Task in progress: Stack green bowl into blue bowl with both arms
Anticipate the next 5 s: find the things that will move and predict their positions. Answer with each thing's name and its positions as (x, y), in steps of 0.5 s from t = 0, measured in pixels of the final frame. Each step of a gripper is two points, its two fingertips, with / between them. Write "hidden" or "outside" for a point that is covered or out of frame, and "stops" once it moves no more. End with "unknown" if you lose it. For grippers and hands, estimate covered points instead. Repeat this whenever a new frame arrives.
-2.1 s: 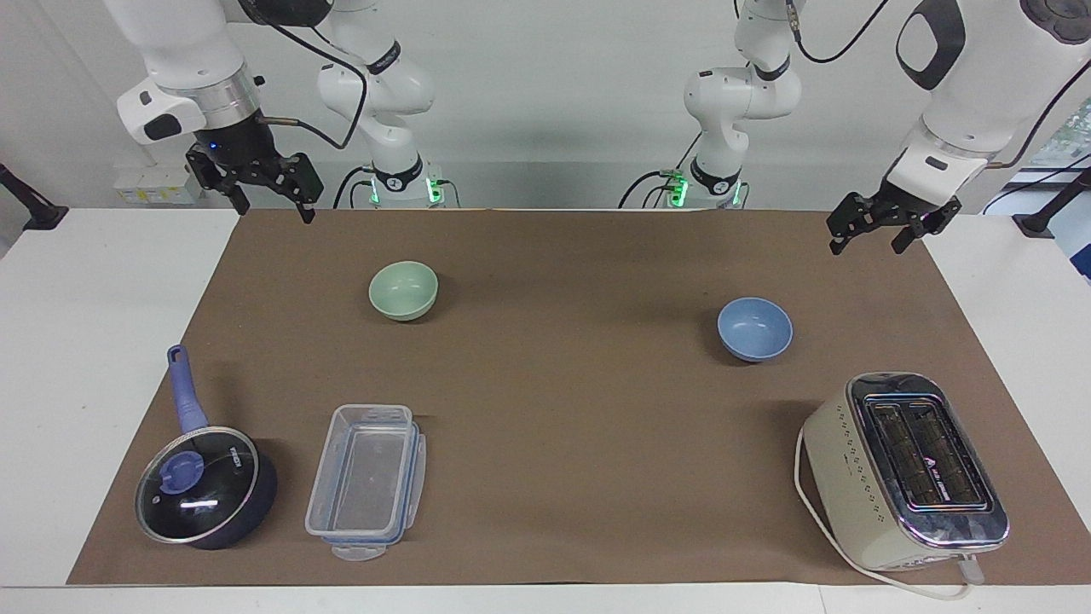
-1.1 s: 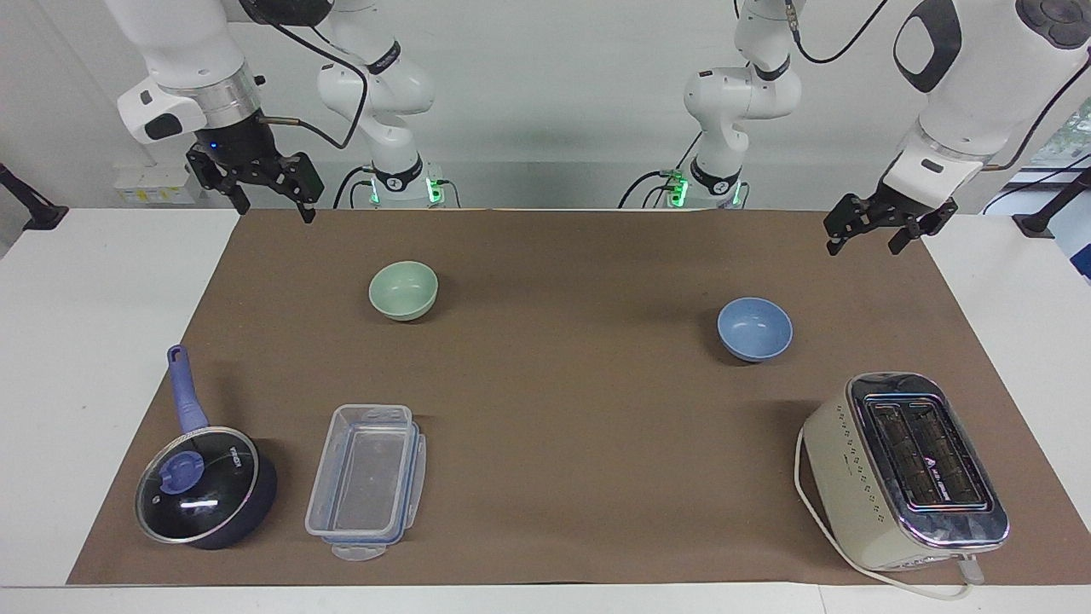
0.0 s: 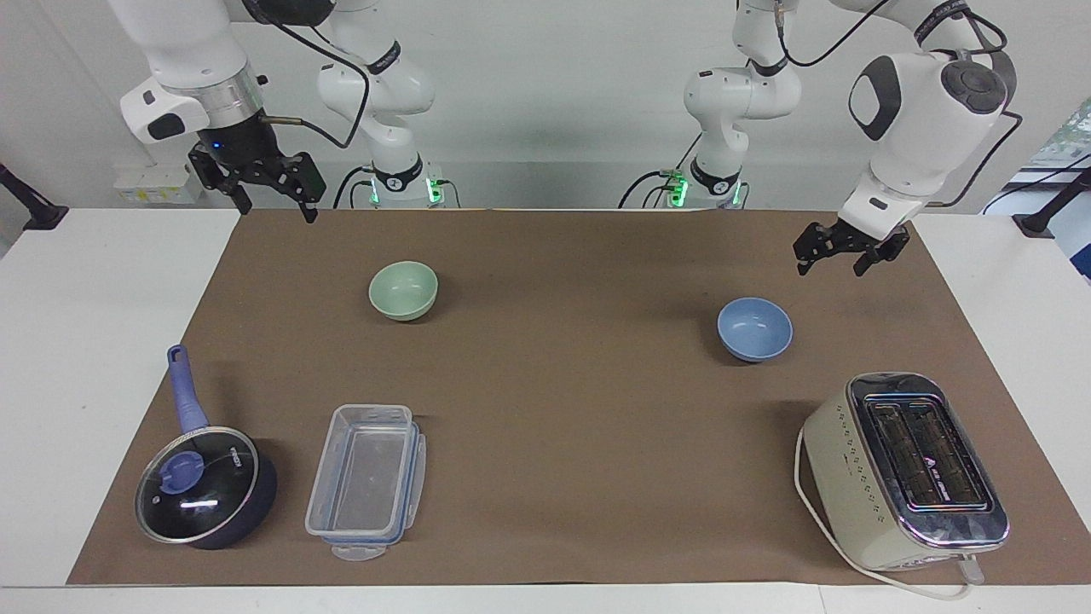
blue bowl: (755, 329) (755, 329) (755, 329) (753, 329) (741, 328) (753, 320) (758, 301) (726, 295) (651, 295) (604, 291) (574, 292)
robot's left gripper: (807, 270)/(859, 269) (787, 293)/(836, 293) (766, 315)/(810, 315) (752, 329)/(785, 328) (766, 332)/(770, 331) (780, 326)/(783, 325) (794, 302)/(798, 302) (753, 300)/(757, 301) (676, 304)/(679, 304) (616, 296)/(620, 297) (588, 299)/(608, 301)

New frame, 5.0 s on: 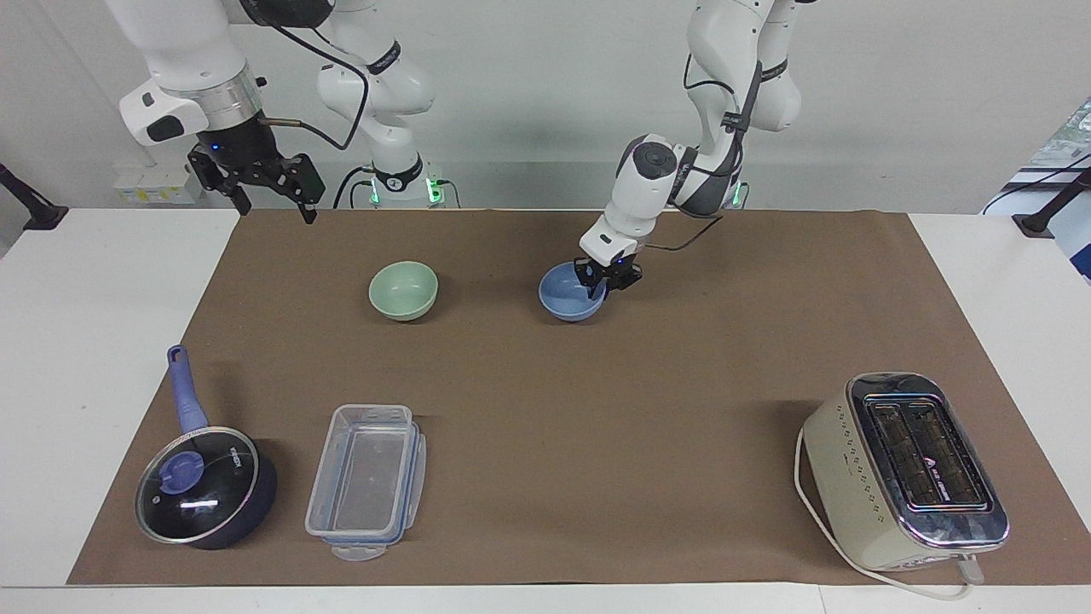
robot's left gripper: (588, 299)/(609, 301) (640, 315)/(683, 316) (718, 325)/(764, 322) (800, 301)/(854, 303) (843, 263)/(902, 263) stops
robot's right gripper: (248, 210)/(309, 218) (248, 210)/(309, 218) (249, 210)/(310, 218) (262, 216)/(319, 224) (303, 256)/(353, 260) (337, 283)/(381, 283) (350, 291)/(392, 288) (356, 295)/(389, 291) (365, 295)/(386, 293) (376, 293)/(377, 293) (417, 280)/(419, 280)

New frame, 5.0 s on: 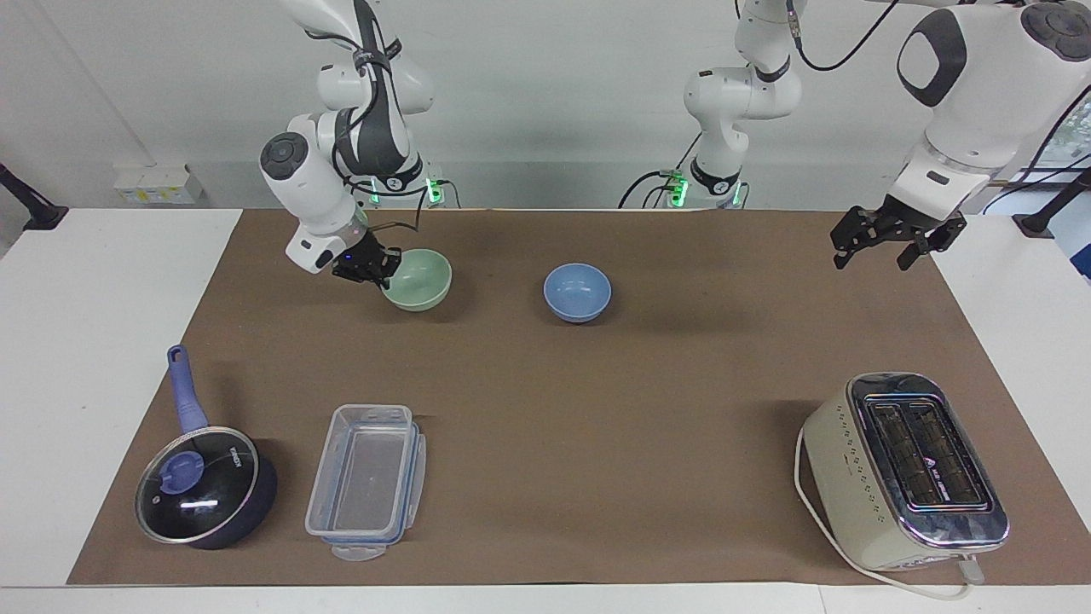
green bowl: (416, 280) (543, 264) (578, 273) (582, 276) (580, 285) stops
robot's right gripper: (420, 280)/(422, 280) (506, 267)/(508, 267) (548, 277)/(550, 276) (547, 280)/(549, 280) (546, 289)/(548, 289) (545, 290)/(549, 289) (533, 283)/(560, 282) (486, 264)/(525, 263) (383, 265)/(432, 265) (285, 233)/(344, 237) (259, 216)/(321, 223)

